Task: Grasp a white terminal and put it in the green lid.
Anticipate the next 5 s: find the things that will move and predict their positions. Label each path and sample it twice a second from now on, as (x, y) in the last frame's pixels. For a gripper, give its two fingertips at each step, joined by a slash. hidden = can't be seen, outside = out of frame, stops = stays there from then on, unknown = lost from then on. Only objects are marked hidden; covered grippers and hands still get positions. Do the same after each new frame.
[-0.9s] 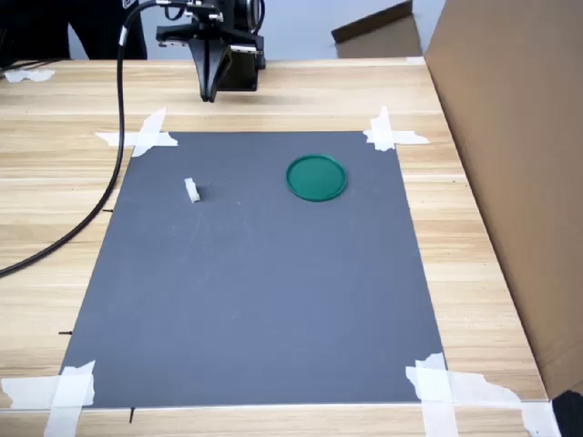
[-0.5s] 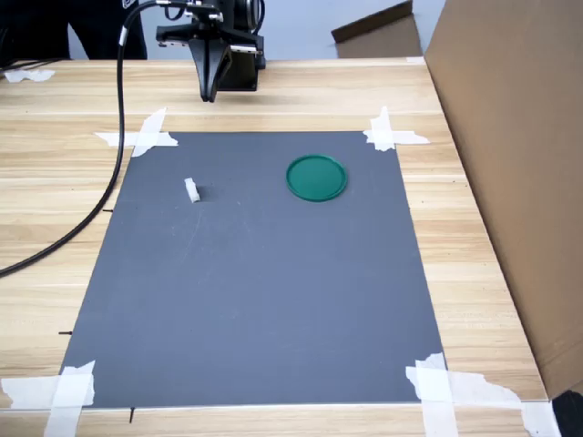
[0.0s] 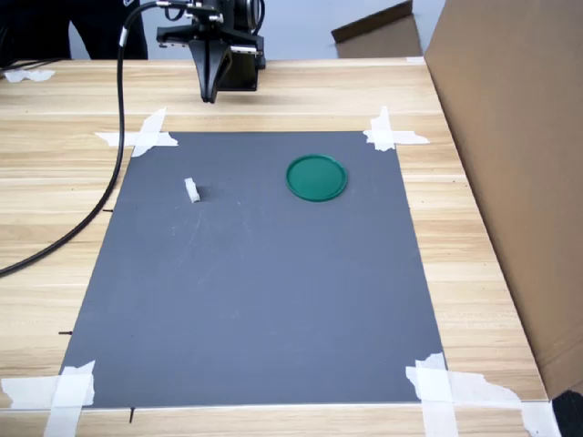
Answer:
gripper: (209, 104)/(209, 104) (191, 52)/(191, 52) (187, 23)/(187, 23) (177, 26)/(177, 26) (145, 37)/(145, 37) (211, 82)/(211, 82) (202, 86)/(202, 86) (200, 109)/(200, 109) (163, 127)/(163, 127) (173, 147)/(168, 148) (205, 148)/(149, 165)

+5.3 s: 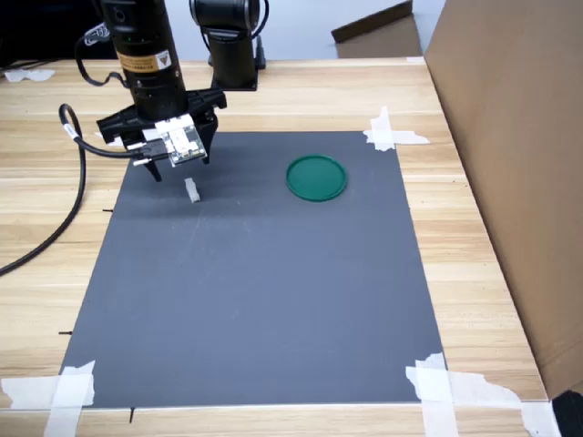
white terminal: (192, 189) (192, 189) (192, 189) hidden hidden hidden (263, 162) (275, 163) (290, 165) (304, 166) (307, 167)
gripper: (206, 158)/(154, 177) (213, 173)/(165, 195) (214, 180)/(167, 200) (208, 186)/(172, 199) (208, 188)/(176, 200) (196, 192)/(188, 195) (245, 166)/(238, 170) (312, 155)/(307, 160) (311, 169)/(307, 174) (337, 139)/(309, 169) (234, 52)/(228, 52)

